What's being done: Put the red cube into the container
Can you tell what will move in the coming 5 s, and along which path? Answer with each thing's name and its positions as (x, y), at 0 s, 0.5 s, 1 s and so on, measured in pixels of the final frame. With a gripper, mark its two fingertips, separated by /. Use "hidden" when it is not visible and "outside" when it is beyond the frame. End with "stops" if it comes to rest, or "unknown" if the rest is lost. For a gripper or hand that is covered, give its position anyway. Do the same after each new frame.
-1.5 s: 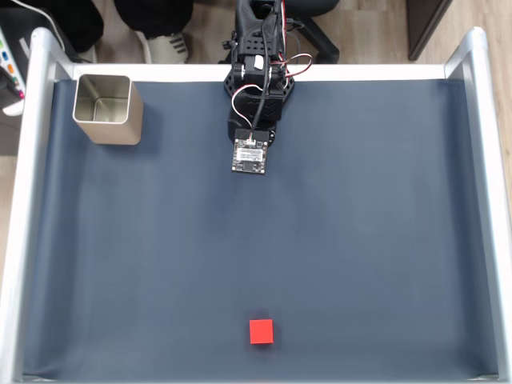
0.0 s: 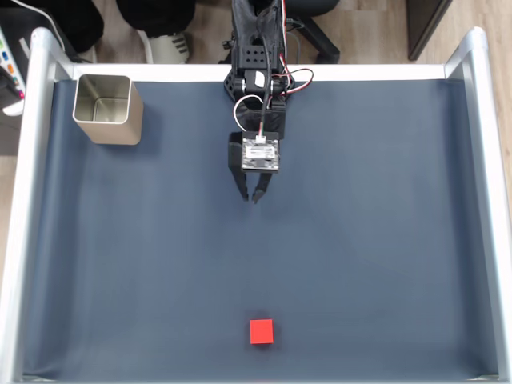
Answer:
red cube: (261, 331) (261, 331) (261, 331) (261, 331) (261, 331) (261, 331) (261, 330) (252, 315) (212, 257) (156, 177) (116, 117)
gripper: (249, 203)/(249, 203) (252, 249)/(257, 249) (249, 294)/(278, 295) (237, 320)/(274, 321) (237, 332)/(274, 334) (241, 339)/(275, 340) (251, 342)/(268, 342) (249, 330)/(265, 330) (206, 271)/(222, 274) (135, 171)/(148, 181) (98, 107)/(105, 121)

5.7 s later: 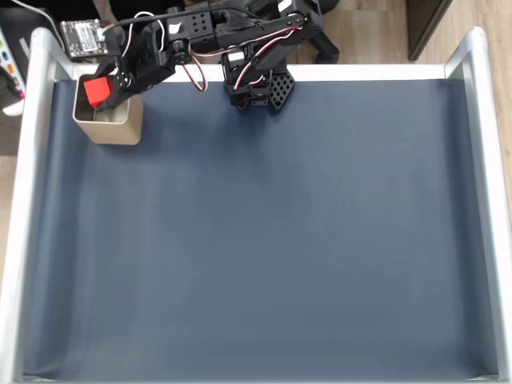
red cube: (98, 91) (101, 94) (104, 99) (113, 113) stops
gripper: (88, 89)/(92, 103) (89, 91)/(93, 106) (90, 93)/(95, 114) (90, 93)/(94, 113) (89, 132)/(89, 132) (209, 213)/(209, 213) (254, 199)/(254, 199) (256, 180)/(256, 180) (255, 163)/(255, 163) stops

